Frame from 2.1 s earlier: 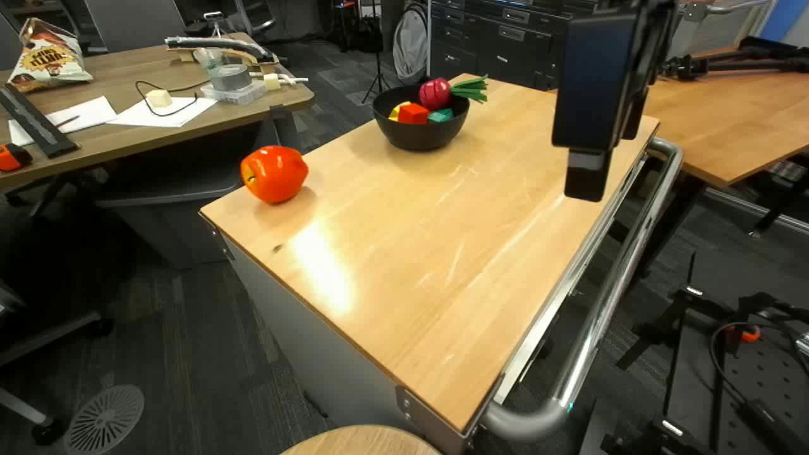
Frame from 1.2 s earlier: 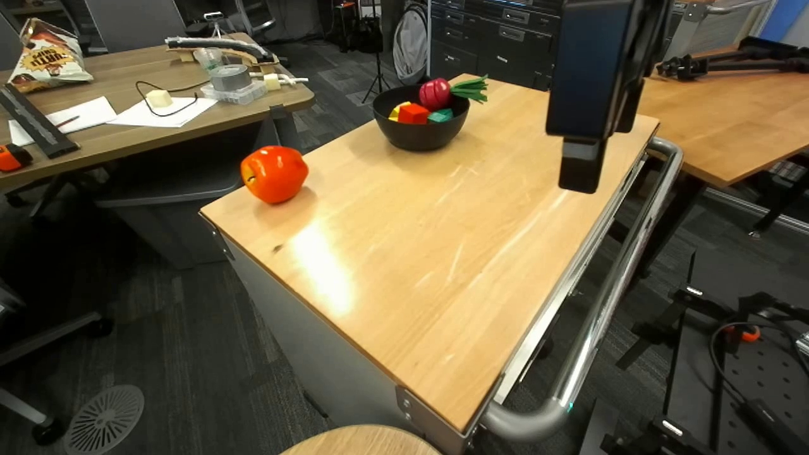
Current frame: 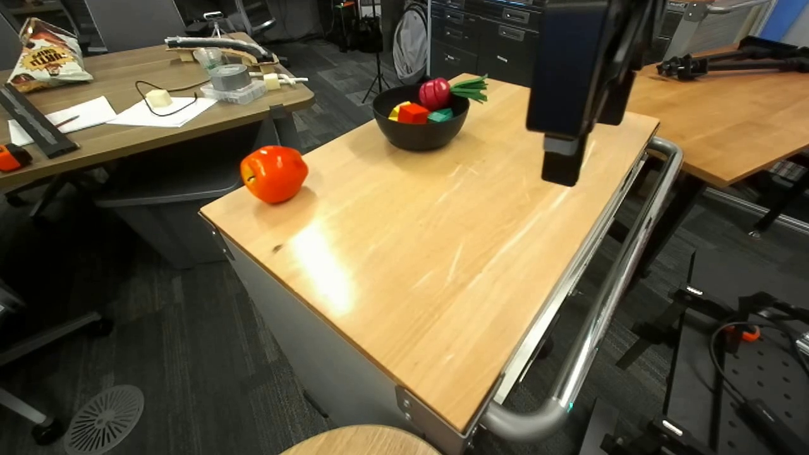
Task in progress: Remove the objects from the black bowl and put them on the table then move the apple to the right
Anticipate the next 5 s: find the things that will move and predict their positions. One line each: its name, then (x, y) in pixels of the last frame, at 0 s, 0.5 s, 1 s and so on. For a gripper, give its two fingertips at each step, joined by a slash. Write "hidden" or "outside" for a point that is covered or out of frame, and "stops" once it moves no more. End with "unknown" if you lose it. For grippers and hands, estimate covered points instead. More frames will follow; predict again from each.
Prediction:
gripper: (603, 122)/(562, 178) (480, 114)/(407, 157) (483, 119)/(411, 163) (463, 103)/(428, 151) (455, 97)/(428, 140) (456, 76)/(430, 108) (482, 45)/(455, 64) (479, 45)/(451, 65) (488, 60)/(460, 81) (483, 79)/(458, 99) (474, 90)/(463, 97)

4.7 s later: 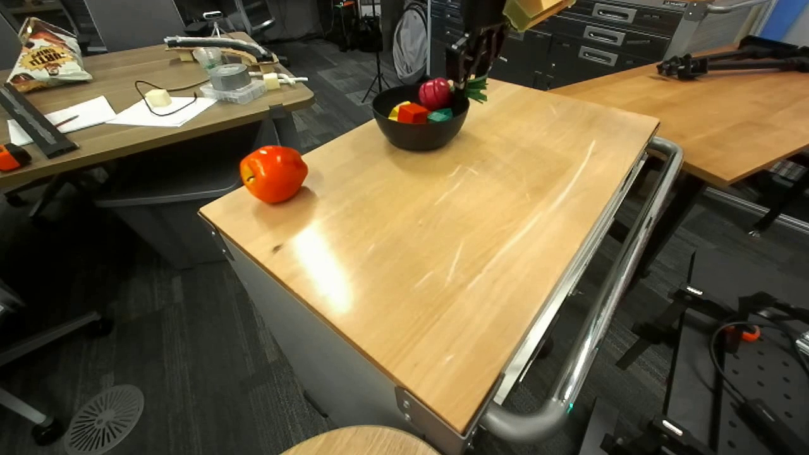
red toy radish with green leaves: (447, 92) (447, 89) (440, 63) (498, 7) (551, 51) (544, 79) (540, 93) (535, 95) (530, 93) stops
gripper: (478, 86)/(460, 100) (468, 91)/(466, 93) (454, 57)/(453, 58) outside (567, 39)/(565, 40) (560, 70)/(558, 71) (554, 89)/(547, 93) (537, 44)/(504, 49) outside outside outside

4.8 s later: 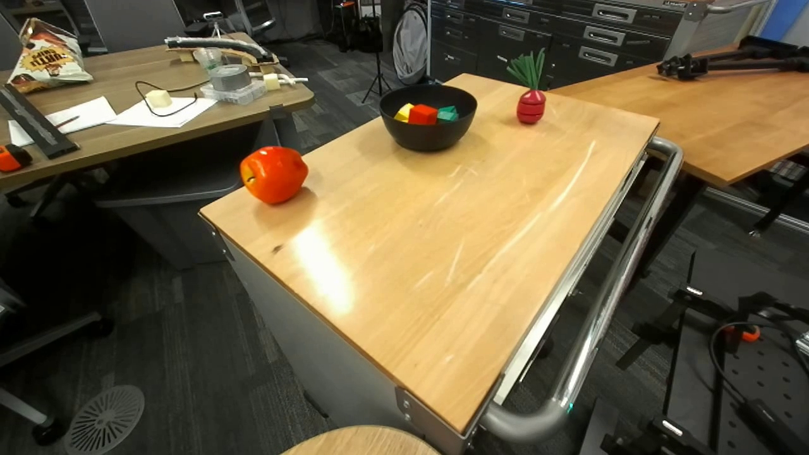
red cube: (423, 116) (423, 116) (423, 116) (423, 116) (423, 117) (430, 97) (444, 63) (439, 80) (411, 159) (408, 182) (406, 205)
gripper: outside (489, 8)/(468, 14) (458, 59)/(438, 68) (447, 98)/(426, 110) (437, 112)/(423, 120) (436, 111)/(425, 117) (457, 58)/(449, 63) (466, 52)/(464, 59) (424, 149)/(419, 163) (420, 199)/(415, 215) (423, 105)/(404, 131)

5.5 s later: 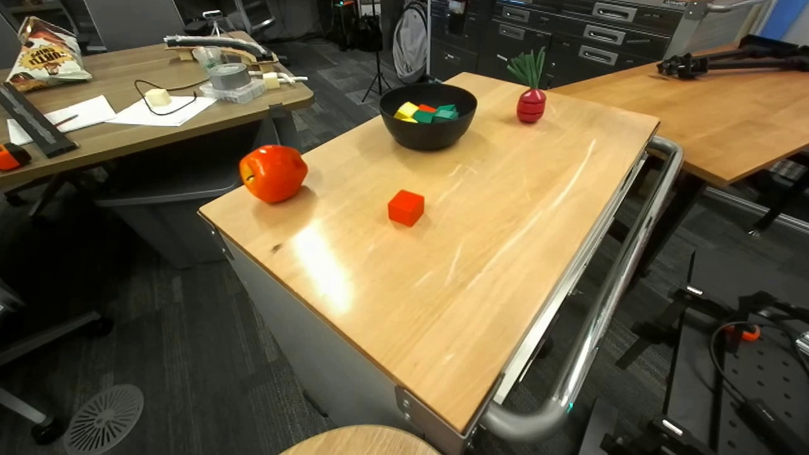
yellow pentagonal block: (407, 115) (407, 115) (407, 115) (407, 115) (407, 115) (407, 115) (407, 115) (406, 116) (408, 111) (418, 102) (445, 116)
red block: (425, 114) (425, 114) (425, 114) (425, 114) (425, 114) (425, 114) (425, 114) (424, 114) (426, 110) (437, 99) (468, 112)
gripper: (482, 25)/(457, 38) (478, 28)/(452, 41) (478, 29)/(453, 43) (456, 50)/(432, 73) (444, 66)/(417, 86) (439, 81)/(413, 106) (418, 93)/(393, 120) (424, 115)/(405, 137) (424, 115)/(407, 134) (431, 97)/(415, 117) (467, 100)/(455, 121)

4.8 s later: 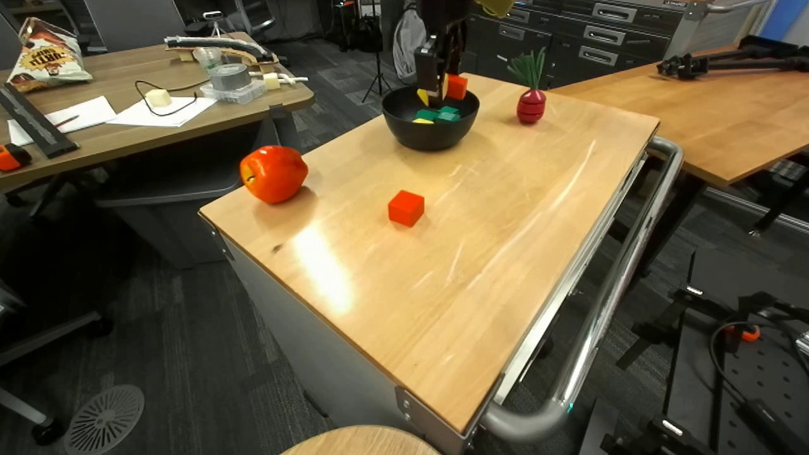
yellow pentagonal block: (432, 91) (464, 153) (471, 199) (481, 209) stops
red block: (455, 87) (488, 150) (495, 193) (494, 199) stops
yellow cube: (422, 126) (422, 126) (422, 126) (422, 126) (422, 126) (422, 126) (422, 126) (422, 126) (418, 124) (417, 122) (408, 97)
green cylinder block: (427, 119) (427, 119) (427, 119) (427, 119) (427, 119) (427, 119) (428, 117) (428, 115) (430, 111) (429, 111) (423, 84)
gripper: (450, 87)/(436, 108) (480, 150)/(473, 172) (487, 199)/(481, 223) (477, 174)/(462, 206) (468, 74)/(445, 104) (444, 63)/(419, 89) (444, 78)/(422, 107) (433, 105)/(413, 136) (430, 115)/(412, 144) (430, 117)/(412, 142) (425, 90)/(405, 114)

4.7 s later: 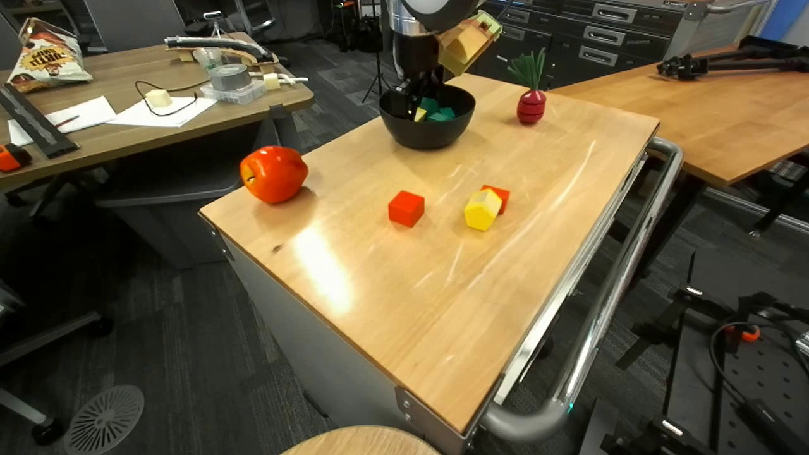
yellow cube: (416, 118) (401, 79) (365, 119) (350, 183) (343, 214) (348, 199) (353, 188) stops
green cylinder block: (429, 107) (419, 64) (383, 100) (364, 161) (354, 192) (347, 179) (339, 161) (334, 150) stops
gripper: (429, 113)/(410, 137) (421, 66)/(401, 92) (377, 95)/(364, 129) (367, 170)/(361, 209) (348, 193)/(346, 232) (352, 170)/(351, 211) (400, 87)/(391, 120) (436, 67)/(423, 93) (437, 75)/(424, 102) (438, 77)/(420, 102) (439, 108)/(421, 131)

